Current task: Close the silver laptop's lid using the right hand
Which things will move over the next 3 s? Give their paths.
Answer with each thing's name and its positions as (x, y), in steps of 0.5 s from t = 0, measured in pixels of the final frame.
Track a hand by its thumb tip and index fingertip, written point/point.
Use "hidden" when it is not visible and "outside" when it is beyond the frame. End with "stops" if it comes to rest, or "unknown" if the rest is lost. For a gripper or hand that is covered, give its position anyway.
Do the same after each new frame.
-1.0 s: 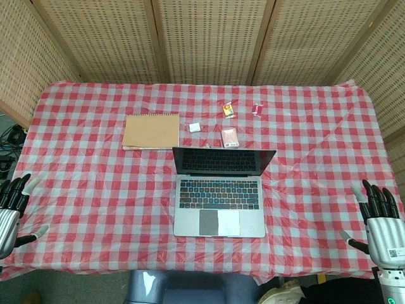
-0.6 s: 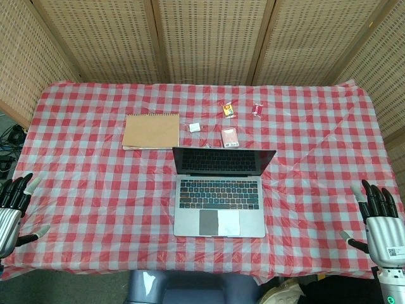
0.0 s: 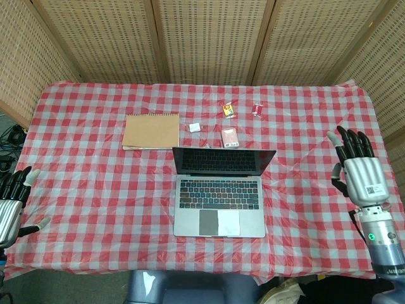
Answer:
silver laptop: (220, 191) (220, 191) (220, 191) (219, 201) (219, 206) stops
left robot hand: (49, 219)/(39, 170) (51, 215)/(42, 167) (50, 214)/(41, 167) (51, 215)/(44, 168) (53, 217)/(47, 169) (55, 217)/(49, 170) (55, 219)/(51, 170)
right robot hand: (338, 164)/(328, 132) (277, 141)/(261, 127) (255, 153)/(241, 148) (248, 172)/(237, 171) (245, 196)/(235, 200) (248, 220)/(241, 225) (255, 229)/(249, 234)

